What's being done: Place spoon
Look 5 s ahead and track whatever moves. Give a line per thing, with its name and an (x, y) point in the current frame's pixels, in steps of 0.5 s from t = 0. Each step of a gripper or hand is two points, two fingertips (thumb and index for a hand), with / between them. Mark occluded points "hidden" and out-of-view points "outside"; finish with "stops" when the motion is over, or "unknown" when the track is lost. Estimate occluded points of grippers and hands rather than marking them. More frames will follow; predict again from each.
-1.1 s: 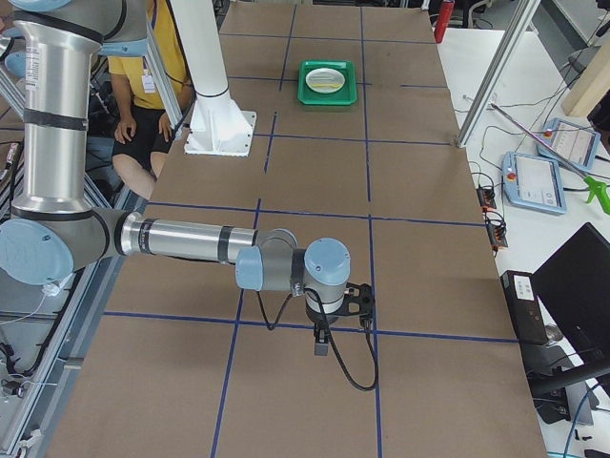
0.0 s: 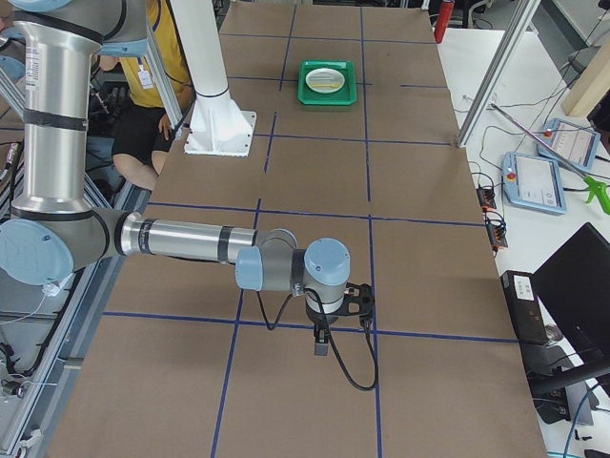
hand on the left: (100, 65)/(95, 69) (112, 73)/(108, 78) (124, 80)/(121, 87) (139, 101)/(137, 109) (153, 129)/(151, 136) stops
hand on the right: (159, 132)/(166, 140) (158, 132)/(165, 141) (158, 132)/(164, 142) (155, 132)/(159, 141) (153, 130)/(153, 140) stops

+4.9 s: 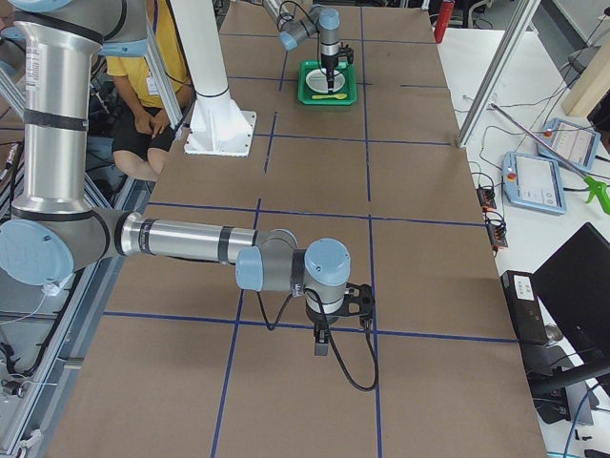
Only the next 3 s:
right gripper: (331, 94)/(331, 91) (339, 73)/(339, 69) (345, 47)/(345, 44) (345, 17)/(345, 14) outside outside outside

